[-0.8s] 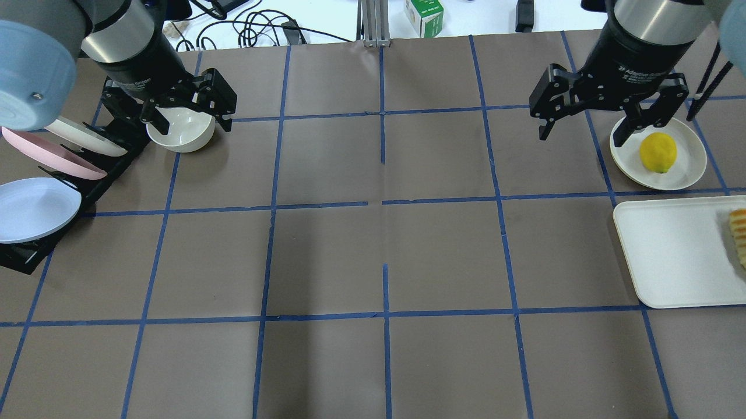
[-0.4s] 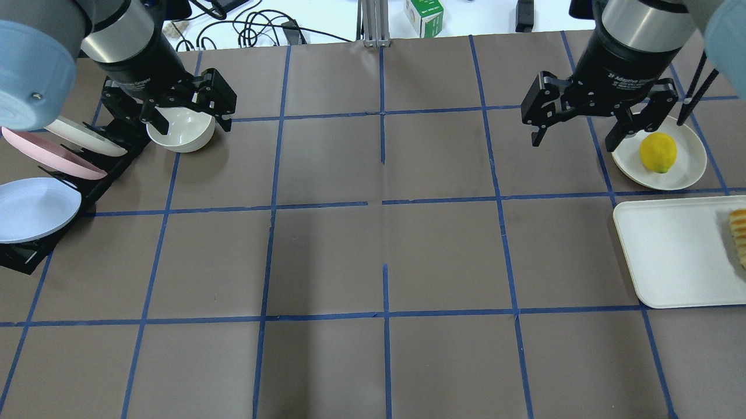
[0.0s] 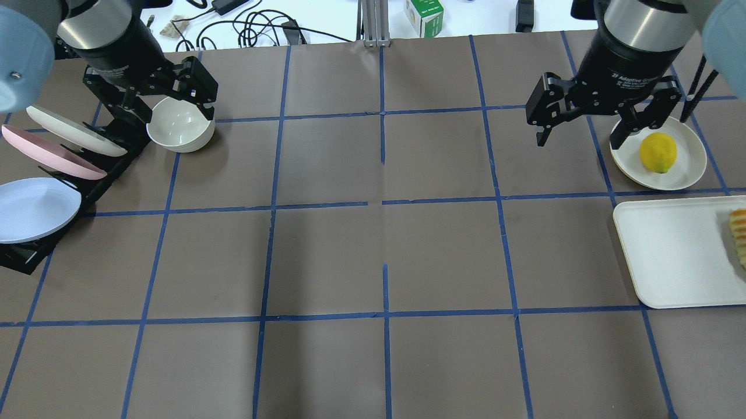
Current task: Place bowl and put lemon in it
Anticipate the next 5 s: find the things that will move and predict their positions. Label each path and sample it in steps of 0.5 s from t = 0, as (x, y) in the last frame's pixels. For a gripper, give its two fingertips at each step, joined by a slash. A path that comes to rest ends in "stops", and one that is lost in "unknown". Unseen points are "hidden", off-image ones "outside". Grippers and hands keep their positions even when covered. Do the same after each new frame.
white bowl: (181, 122) (181, 122) (181, 122) (182, 122) (185, 120) (189, 118) (242, 132) (331, 158) (366, 168) (375, 171) (382, 173)
yellow lemon: (657, 152) (657, 152) (657, 152) (659, 151) (665, 147) (671, 144) (660, 139) (635, 134) (583, 133) (519, 134) (456, 139)
robot's left gripper: (152, 117)/(208, 115) (125, 114)/(169, 112) (129, 114)/(167, 114) (133, 127)/(169, 126) (140, 136)/(172, 132) (160, 130)/(161, 130) (206, 126)/(206, 126) (306, 168)/(306, 168) (349, 184)/(349, 184) (305, 149)/(330, 145) (222, 120)/(272, 117)
robot's right gripper: (542, 142)/(610, 145) (599, 129)/(662, 135) (636, 122)/(689, 122) (655, 134)/(701, 130) (640, 148)/(682, 145) (647, 149)/(675, 147) (671, 132)/(703, 132) (627, 130)/(660, 131) (572, 133)/(605, 134) (511, 135)/(544, 136) (435, 136)/(465, 138)

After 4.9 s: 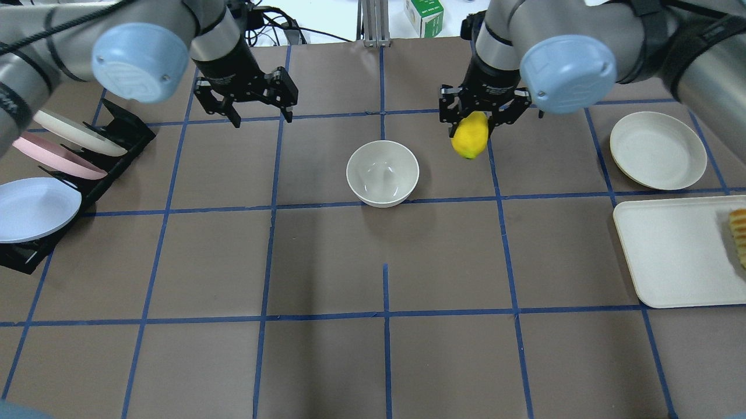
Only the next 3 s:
yellow lemon: (470, 135) (413, 154) (385, 170) (381, 175) (382, 180) stops
robot's left gripper: (241, 124)/(288, 119) (186, 113)/(241, 114) (173, 116)/(228, 116) stops
robot's right gripper: (454, 134)/(485, 135) (394, 147)/(422, 149) (371, 167)/(397, 169) (370, 173)/(396, 175) (375, 160)/(417, 161) (463, 140)/(515, 137) (535, 146)/(595, 144)

